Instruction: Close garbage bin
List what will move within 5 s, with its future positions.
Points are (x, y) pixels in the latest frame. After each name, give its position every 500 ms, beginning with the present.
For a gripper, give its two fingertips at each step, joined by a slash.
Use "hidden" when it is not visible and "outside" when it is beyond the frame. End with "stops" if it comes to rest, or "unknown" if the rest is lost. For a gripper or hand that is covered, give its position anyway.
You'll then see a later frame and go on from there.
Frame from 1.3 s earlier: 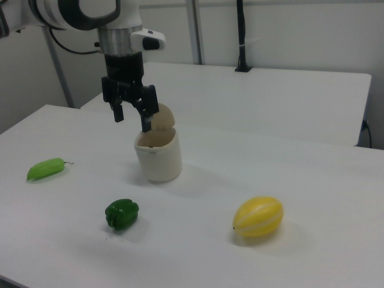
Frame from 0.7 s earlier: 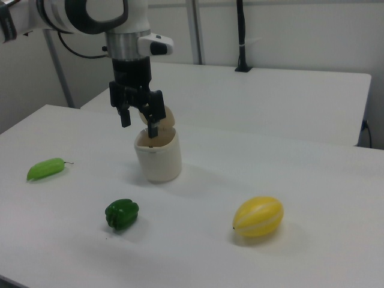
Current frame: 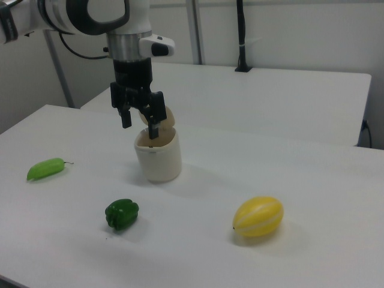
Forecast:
beige bin lid: (157, 116) (157, 116) (157, 116) (157, 116) (157, 116) (157, 116) (157, 116) (156, 120) (155, 128) (156, 135) (156, 137)
gripper: (154, 138)/(129, 128) (153, 138)/(128, 128) (151, 141)/(127, 131) (161, 139)/(138, 130) (156, 125)/(155, 125) (165, 90)/(164, 90) (168, 83)/(168, 83) (156, 108)/(156, 108) (152, 125)/(152, 125) (152, 139)/(151, 139) (152, 141)/(152, 141)

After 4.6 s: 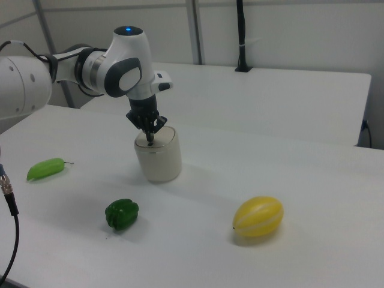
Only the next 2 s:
gripper: (152, 140)/(151, 140) (152, 141)/(152, 141) (156, 134)/(156, 134) (149, 131)/(148, 131) (132, 146)/(126, 143)

